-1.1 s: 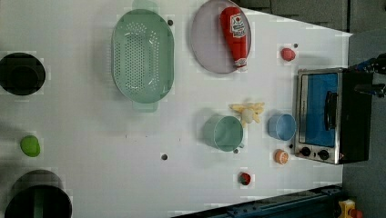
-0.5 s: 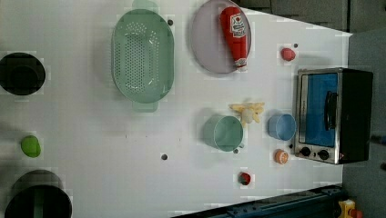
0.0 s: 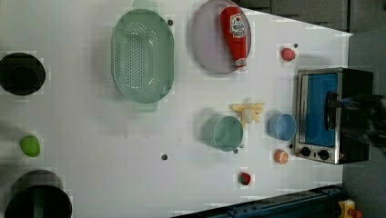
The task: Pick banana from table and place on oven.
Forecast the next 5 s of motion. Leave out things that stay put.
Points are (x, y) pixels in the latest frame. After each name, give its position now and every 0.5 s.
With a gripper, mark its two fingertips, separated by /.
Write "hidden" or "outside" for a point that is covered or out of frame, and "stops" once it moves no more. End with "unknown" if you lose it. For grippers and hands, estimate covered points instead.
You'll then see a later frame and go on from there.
peeled toy banana: (247, 113) (247, 113) (247, 113) (247, 113) (248, 113) (251, 111) (295, 108) (368, 102) (365, 101) (374, 114) (375, 130)
black two-finger gripper: (329, 104)/(341, 131) (274, 113)/(290, 135) (254, 111)/(269, 131) (241, 109)/(253, 126) (243, 110)/(253, 121) (248, 110)/(256, 117) (292, 108)/(302, 116) (367, 99)/(382, 110) (364, 98)/(378, 107) (372, 112)/(384, 120) (378, 122)/(384, 132)

